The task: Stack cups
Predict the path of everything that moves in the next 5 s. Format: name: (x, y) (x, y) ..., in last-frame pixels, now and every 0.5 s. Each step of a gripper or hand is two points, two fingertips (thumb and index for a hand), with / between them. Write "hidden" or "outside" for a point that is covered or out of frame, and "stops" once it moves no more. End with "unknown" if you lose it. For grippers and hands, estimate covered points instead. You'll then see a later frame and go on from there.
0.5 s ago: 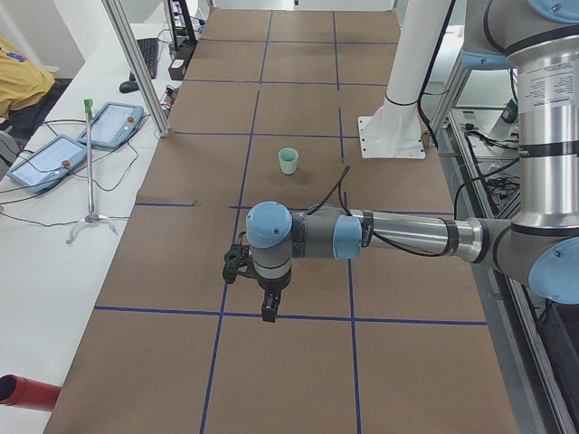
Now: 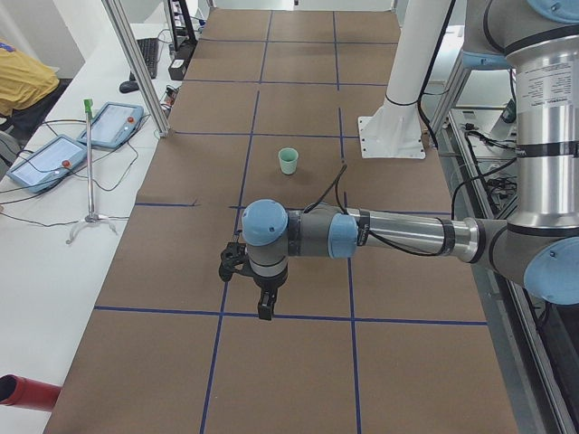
light green cup: hidden hidden hidden (290, 239) (290, 239) (290, 239) (290, 239) (284, 207) (278, 174) (285, 146) (287, 146)
black robot gripper: (265, 319)/(268, 309) (268, 297)/(270, 287) (271, 275)/(273, 265) (274, 253)/(276, 243) (281, 256)/(282, 246) (286, 253)/(287, 245) (290, 249)/(290, 244) (285, 213)/(285, 208) (281, 177)/(280, 172) (289, 149)/(287, 144) (290, 149)/(288, 144)
human hand on the left: outside outside outside outside outside outside outside outside (14, 8)/(22, 5) (60, 63)/(66, 66) (88, 62)/(95, 64)
human hand on the right: outside outside outside outside outside outside outside outside outside (71, 54)/(81, 53) (88, 60)/(95, 67)

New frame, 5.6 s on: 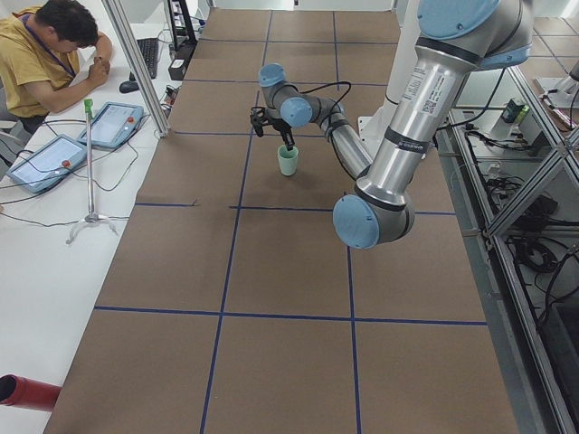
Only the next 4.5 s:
black robot gripper: (291, 150)/(289, 145) (286, 165)/(284, 158) (279, 184)/(279, 176) (256, 250)/(260, 241) (261, 283)/(264, 273) (266, 315)/(269, 306) (268, 331)/(271, 321) stops

